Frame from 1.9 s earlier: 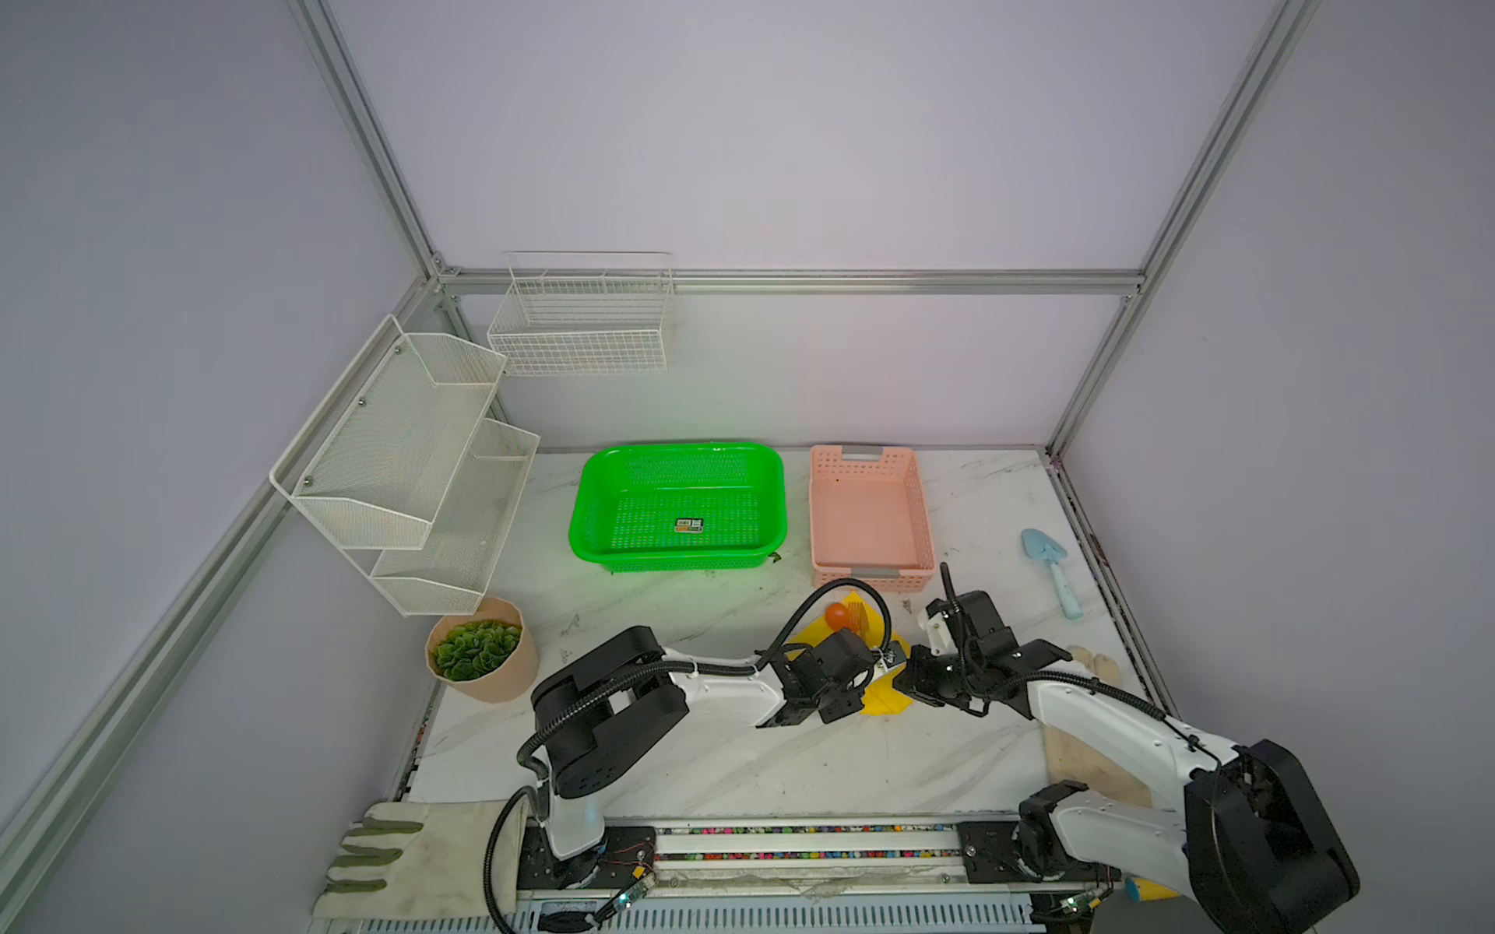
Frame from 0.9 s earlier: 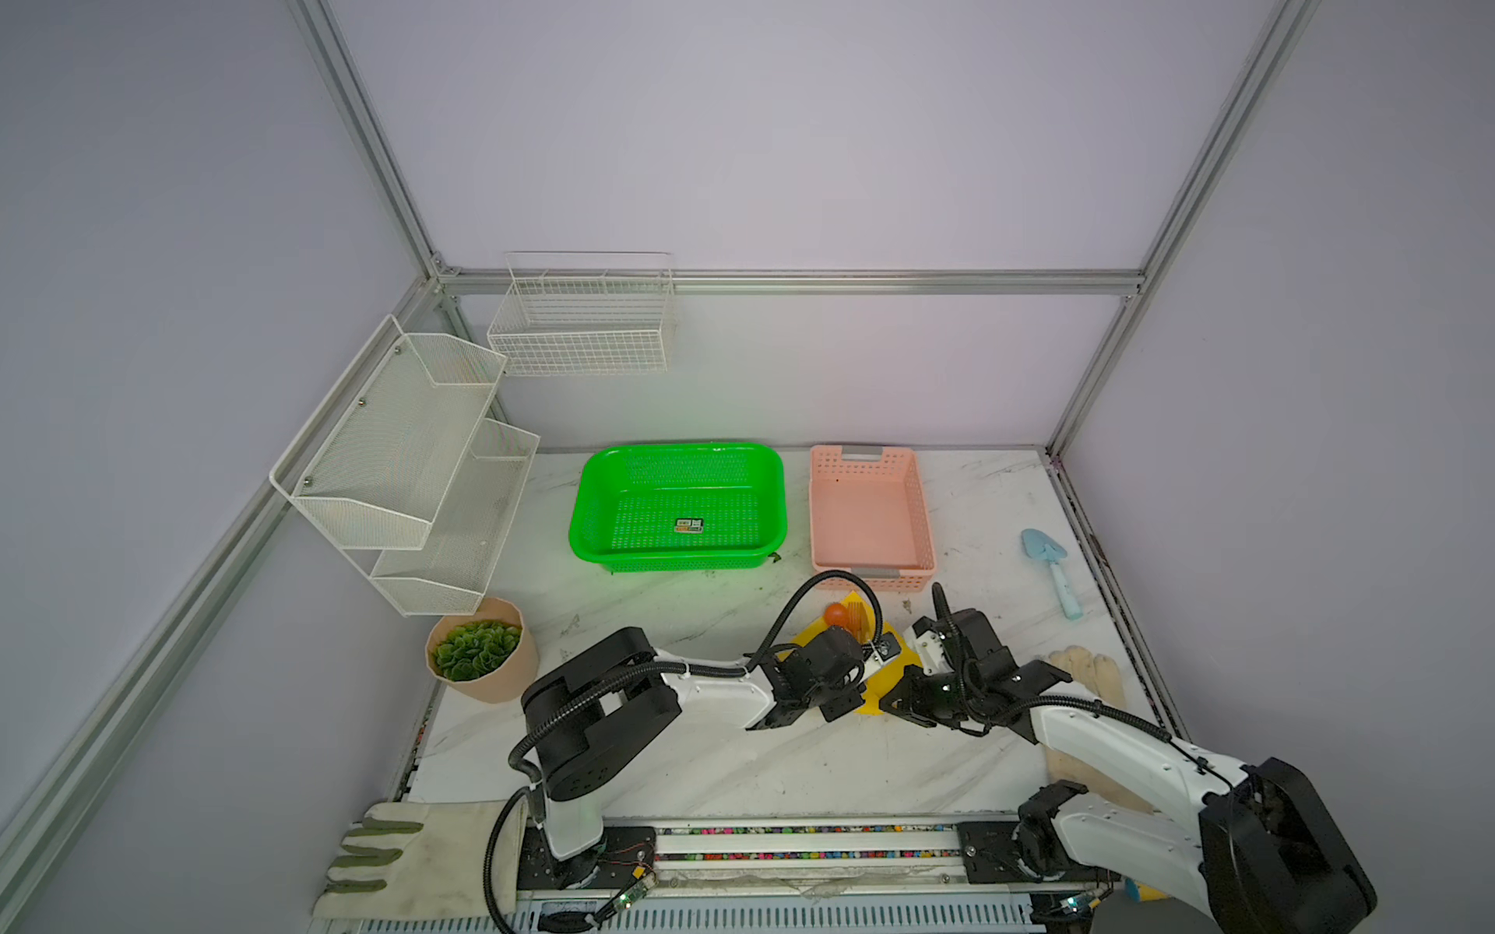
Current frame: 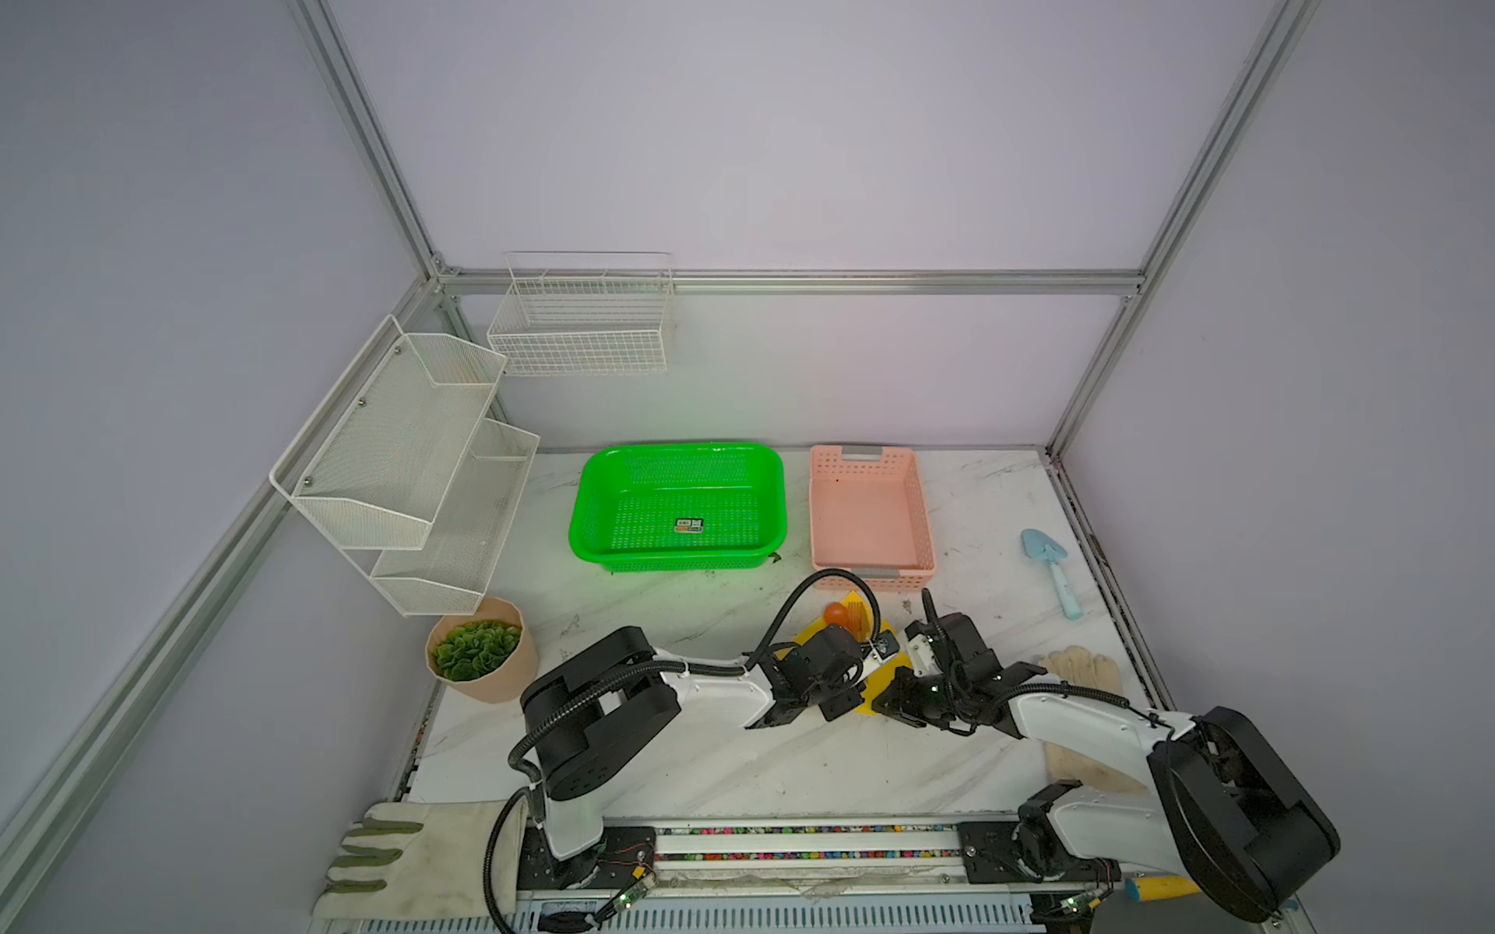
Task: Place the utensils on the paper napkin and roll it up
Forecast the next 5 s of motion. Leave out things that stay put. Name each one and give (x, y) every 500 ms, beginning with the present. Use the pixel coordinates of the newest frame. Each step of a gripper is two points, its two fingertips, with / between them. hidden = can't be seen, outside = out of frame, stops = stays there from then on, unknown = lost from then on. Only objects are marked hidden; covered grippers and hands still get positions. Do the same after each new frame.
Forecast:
robot's left gripper: (853, 664)/(861, 679) (855, 648)/(866, 666) (843, 681)/(855, 696) (842, 685)/(853, 697) (835, 695)/(845, 704) (834, 696)/(842, 703) (829, 696)/(837, 703) (821, 696)/(829, 703) (813, 696)/(822, 704) (830, 661)/(841, 670) (856, 672)/(866, 681)

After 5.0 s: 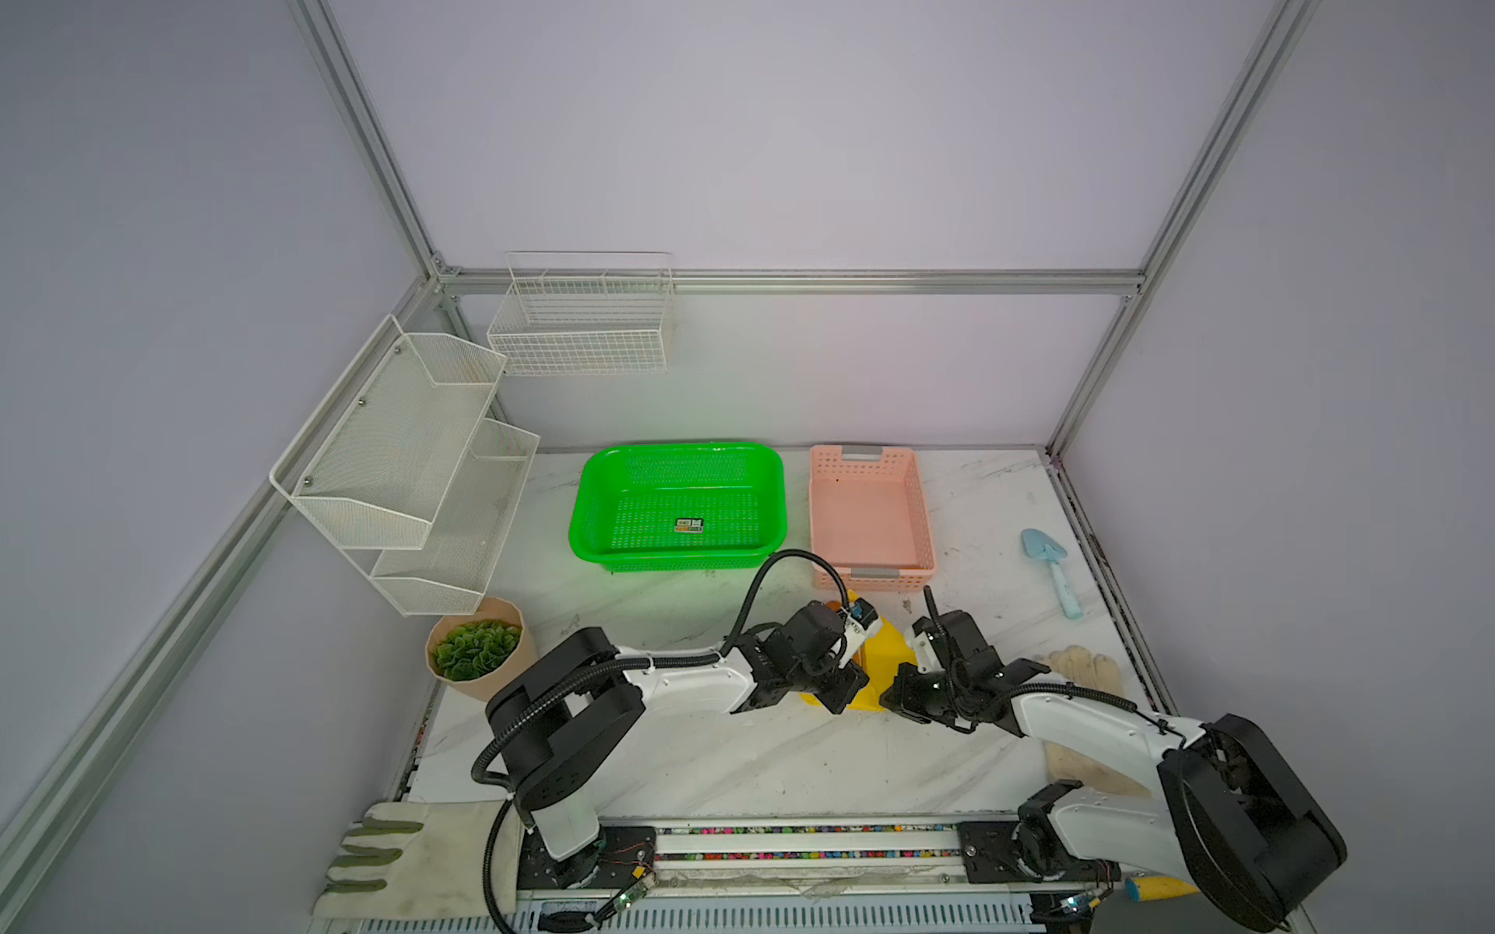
robot's right gripper: (882, 700)/(884, 701) (882, 700)/(884, 700) (883, 694)/(884, 694) (895, 638)/(923, 653) (921, 655)/(949, 668) (911, 647)/(933, 658) (912, 656)/(919, 660) (903, 654)/(905, 654) (877, 647)/(879, 648) (863, 644)/(867, 647) (852, 650)/(857, 653)

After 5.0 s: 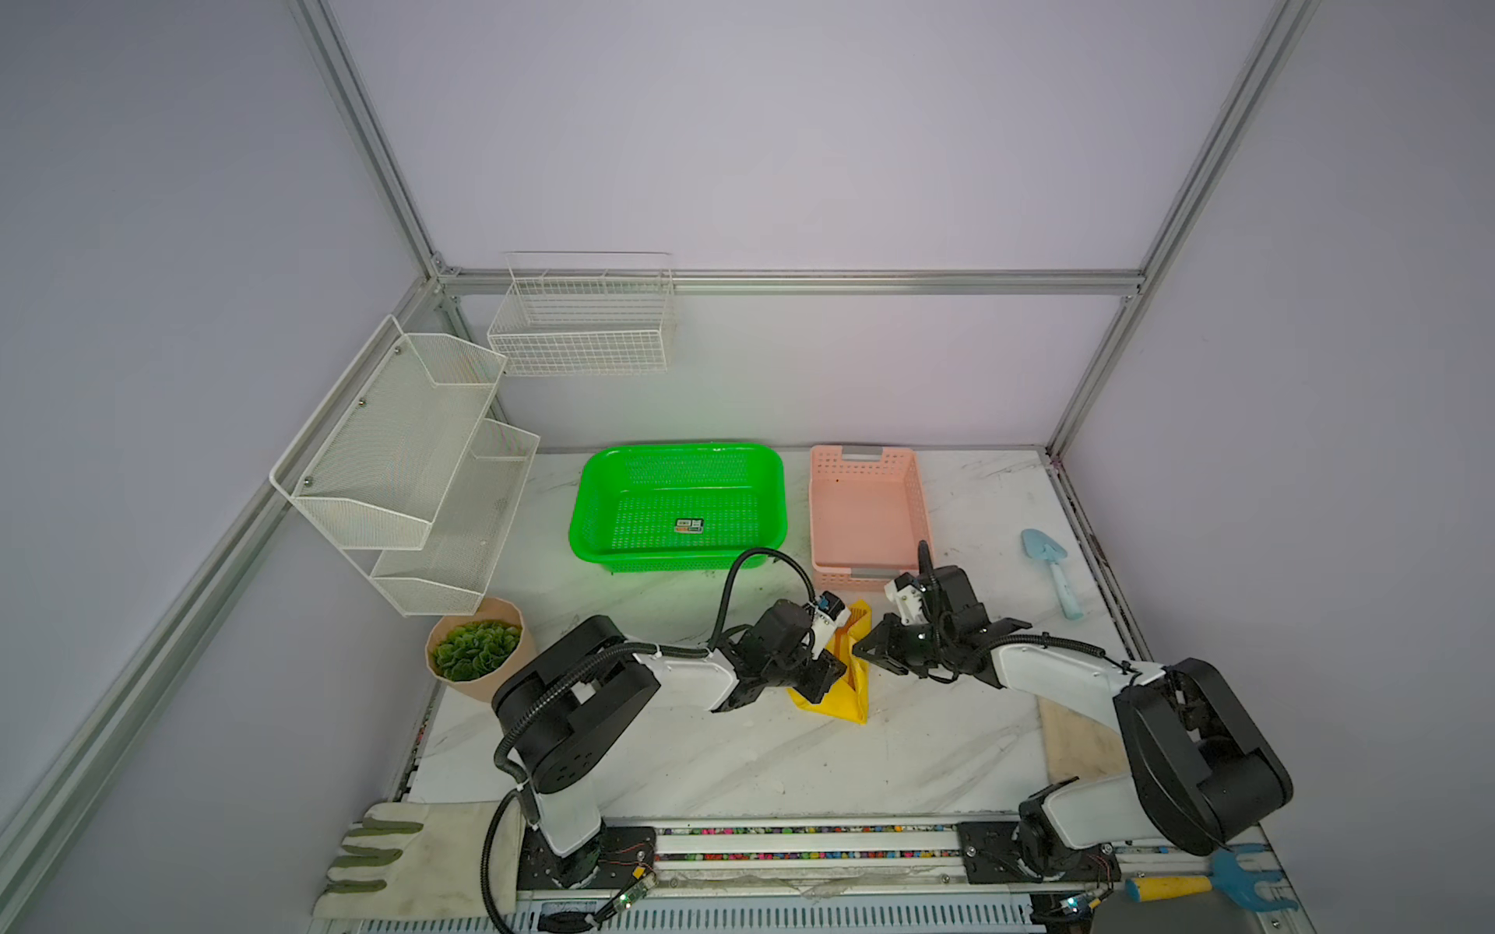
robot's right gripper: (853, 649)/(858, 652) (843, 653)/(851, 658) (836, 651)/(851, 660) (826, 646)/(844, 657) (822, 642)/(841, 655) (820, 641)/(839, 653) (820, 641)/(838, 654) (837, 635)/(841, 638) stops

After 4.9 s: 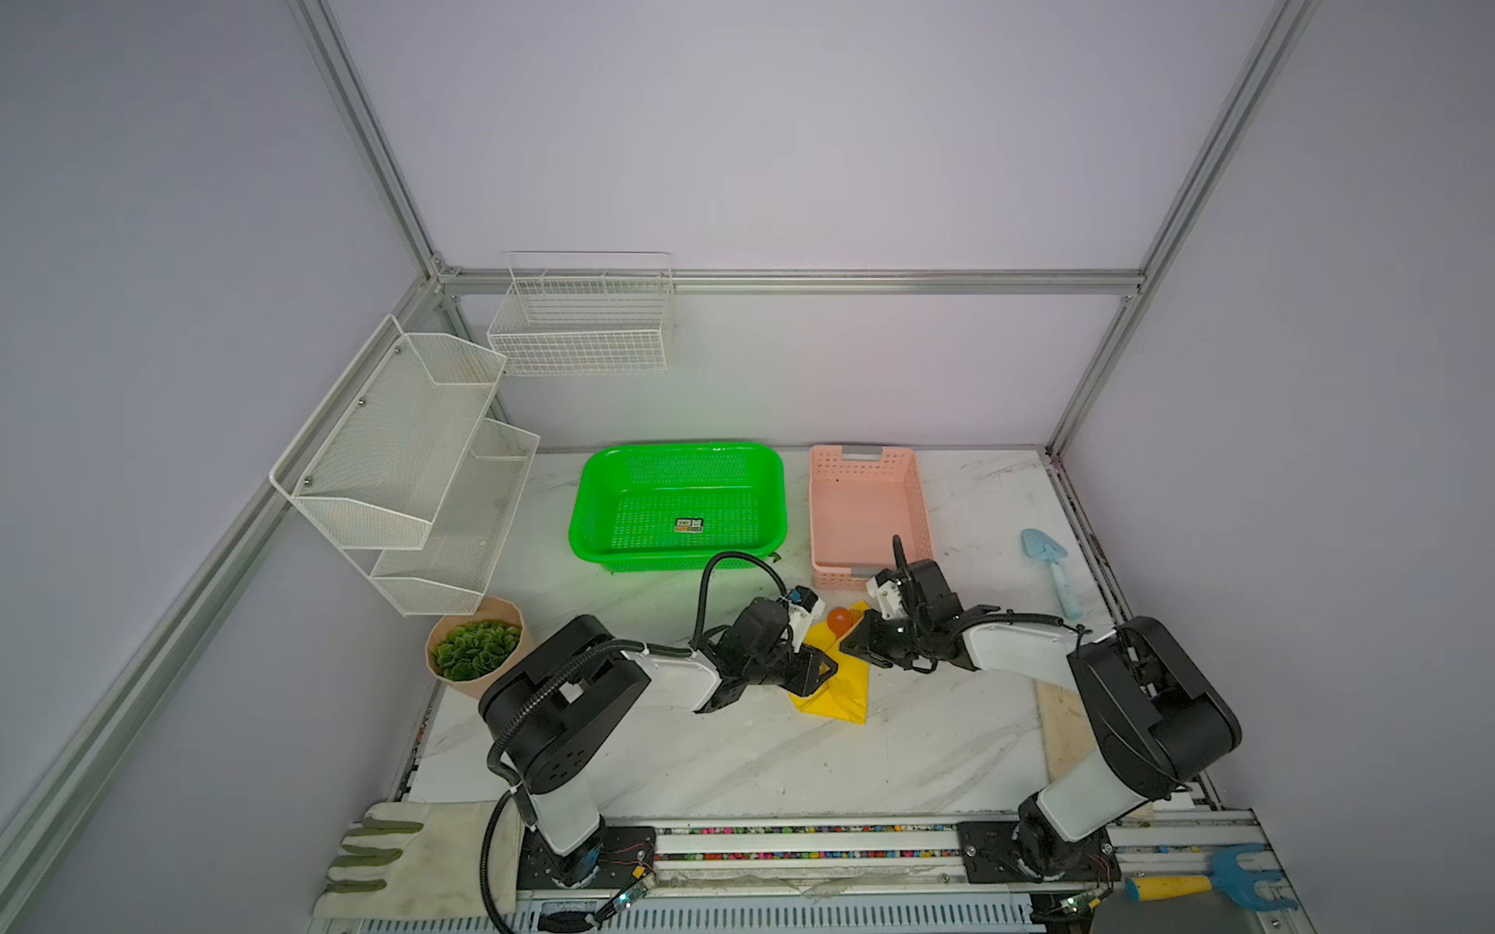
robot's right gripper: (841, 647)/(845, 649) (833, 622)/(855, 629) (831, 637)/(859, 641) (832, 642)/(861, 645) (830, 651)/(856, 653) (832, 650)/(857, 650) (835, 643)/(868, 642) stops

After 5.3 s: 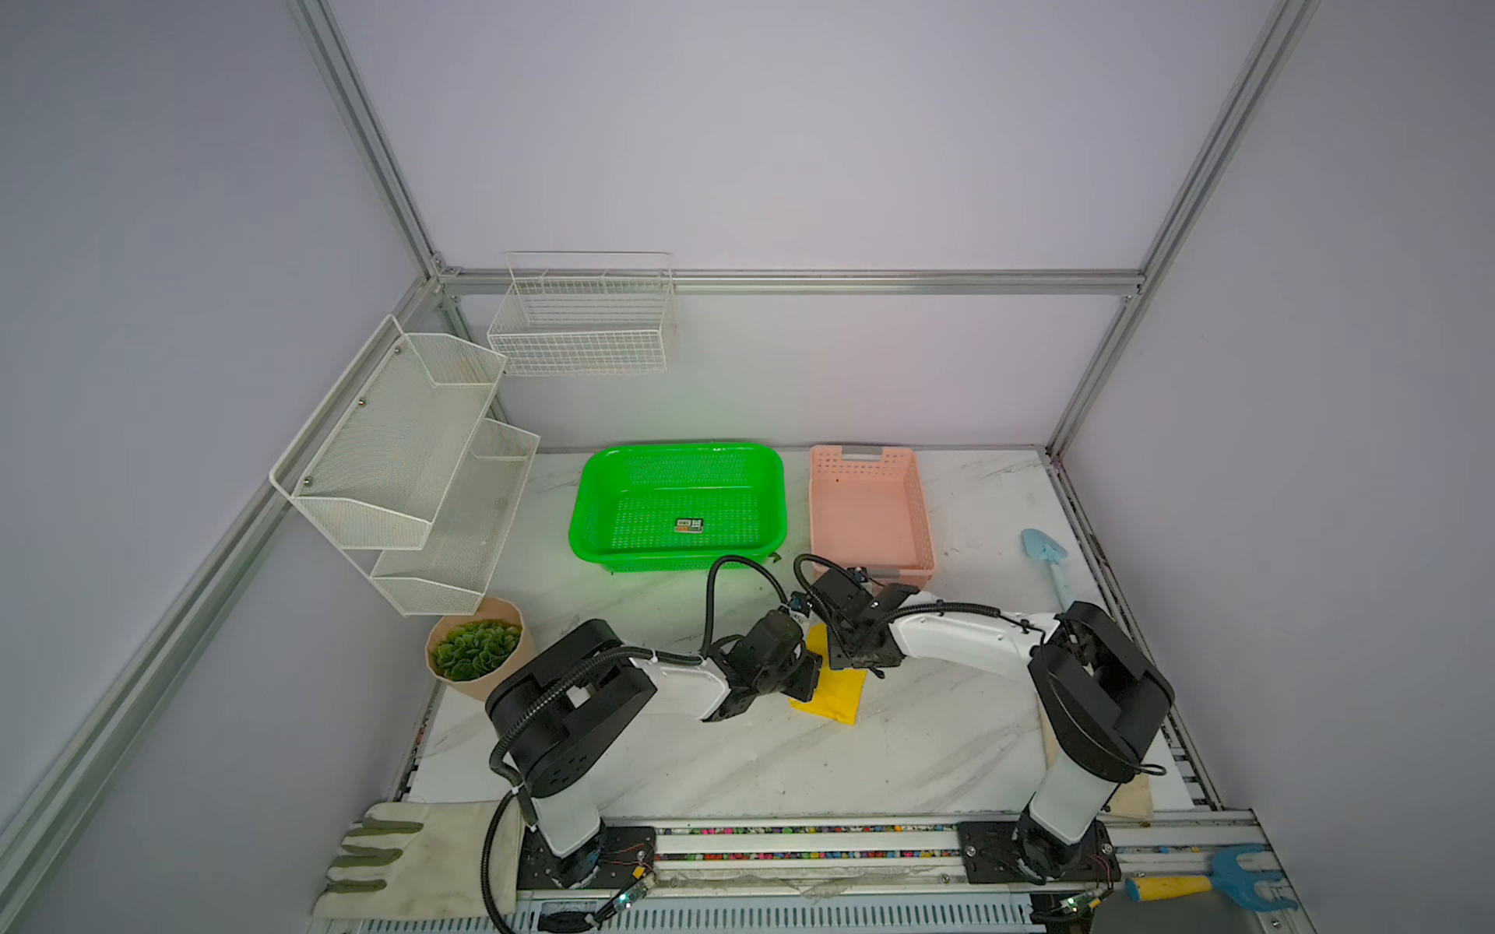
robot's left gripper: (815, 664)/(816, 664) (815, 664)/(817, 664) (815, 664)/(816, 664) (814, 663)/(816, 664) (814, 663)/(815, 663) (811, 662)/(813, 662) (806, 660)/(808, 660) (796, 657)/(806, 660) (735, 624)/(764, 624) (734, 638)/(757, 637) (759, 640)/(763, 640)
robot's right gripper: (842, 649)/(878, 647) (835, 649)/(870, 648) (840, 654)/(863, 653) (842, 652)/(859, 652) (840, 650)/(870, 648) (837, 624)/(841, 624) (826, 658)/(828, 658) stops

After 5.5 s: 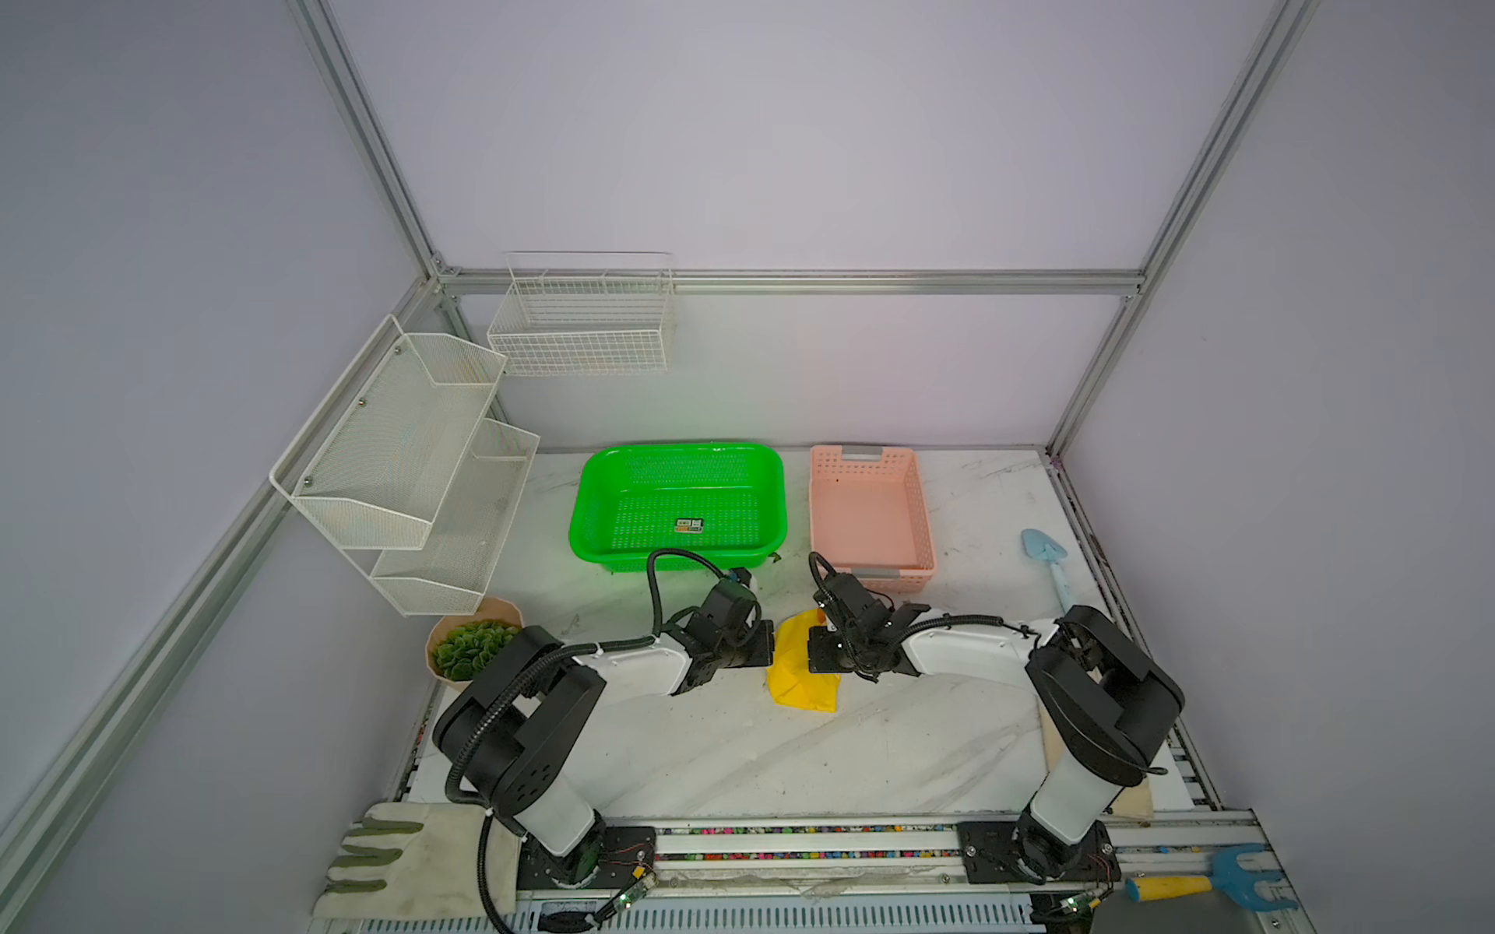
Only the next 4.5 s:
robot's left gripper: (768, 641)/(770, 641) (789, 630)/(791, 630) (812, 640)/(814, 640) (809, 651)/(810, 651) (807, 655)/(809, 655) (812, 658)/(813, 658) (811, 658)/(813, 658) (811, 658)/(812, 658) (809, 659)/(810, 658) (814, 638)/(816, 637)
robot's right gripper: (814, 655)/(816, 655) (810, 656)/(812, 656) (808, 656)/(810, 656) (809, 656)/(811, 656) (810, 656)/(812, 656) (817, 658)/(820, 658) (826, 690)/(828, 690) (813, 698)/(815, 699) stops

